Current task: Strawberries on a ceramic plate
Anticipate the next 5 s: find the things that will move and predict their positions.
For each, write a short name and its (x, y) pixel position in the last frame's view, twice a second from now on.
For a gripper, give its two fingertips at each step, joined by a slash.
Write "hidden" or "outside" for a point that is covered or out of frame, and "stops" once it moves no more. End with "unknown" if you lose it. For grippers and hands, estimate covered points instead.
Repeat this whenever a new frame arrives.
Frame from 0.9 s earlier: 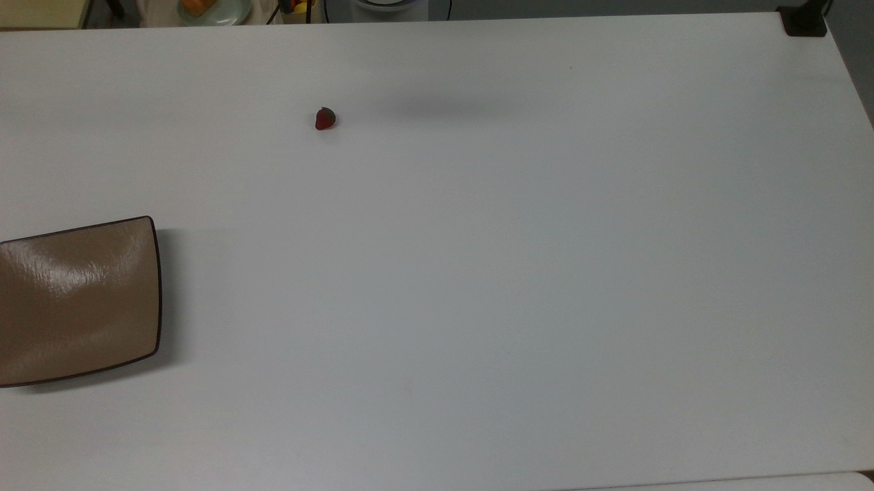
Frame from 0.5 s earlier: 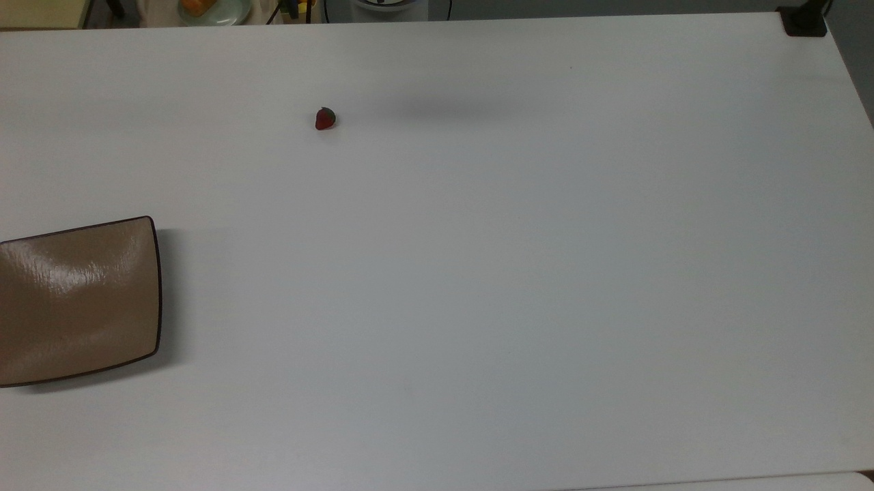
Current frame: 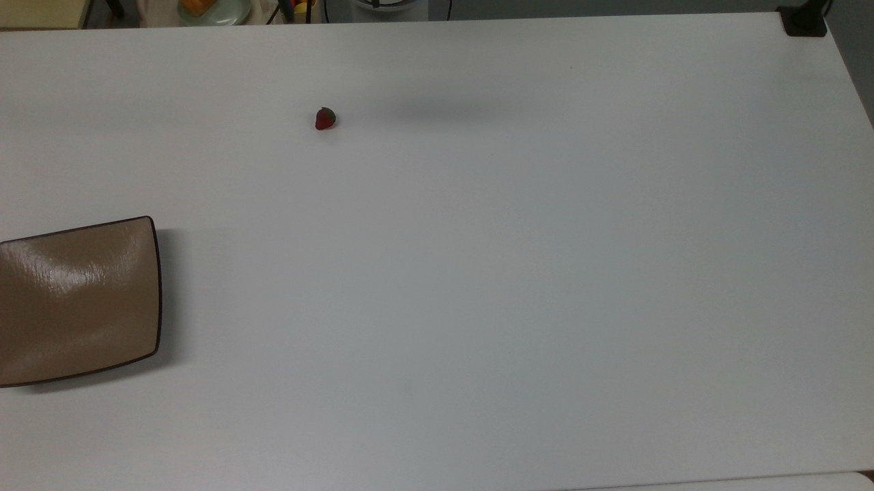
red strawberry: (325, 119) (325, 119) (325, 119) (325, 119) (325, 119) (325, 119) (324, 119) (316, 121) (305, 113) (280, 101) (229, 91)
gripper: (292, 17)/(369, 4) (269, 44)/(340, 23) (253, 59)/(315, 31) (261, 82)/(317, 57) (272, 103)/(323, 79) (279, 114)/(328, 91) (288, 128)/(334, 105) (307, 129)/(327, 119) (303, 127)/(322, 117) (272, 106)/(294, 96) (213, 95)/(241, 87)

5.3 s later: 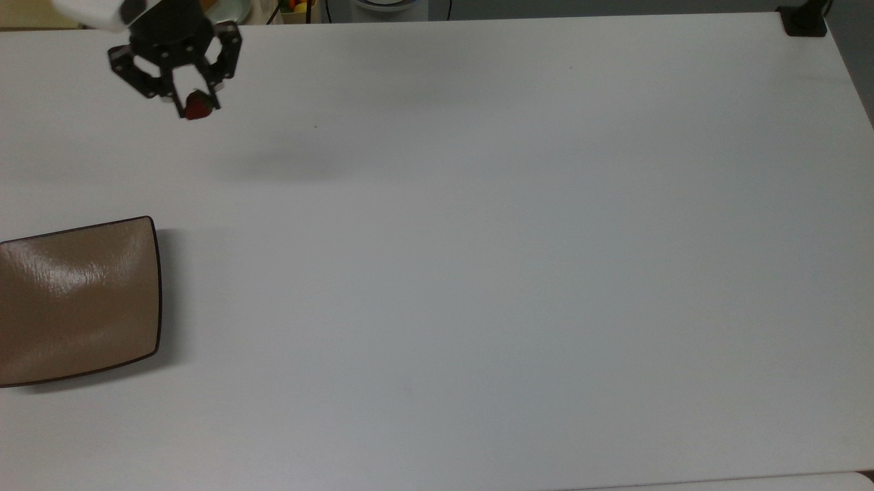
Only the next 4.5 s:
red strawberry: (198, 105) (134, 168) (88, 232) (75, 279) (77, 291) (66, 299) (65, 307) (79, 311) stops
gripper: (184, 112)/(213, 105) (122, 173)/(153, 170) (60, 235)/(93, 236) (63, 285)/(95, 285) (63, 294)/(92, 295) (57, 293)/(97, 295) (26, 280)/(104, 286) (8, 223)/(94, 234) (122, 111)/(205, 117) (256, 30)/(335, 29)

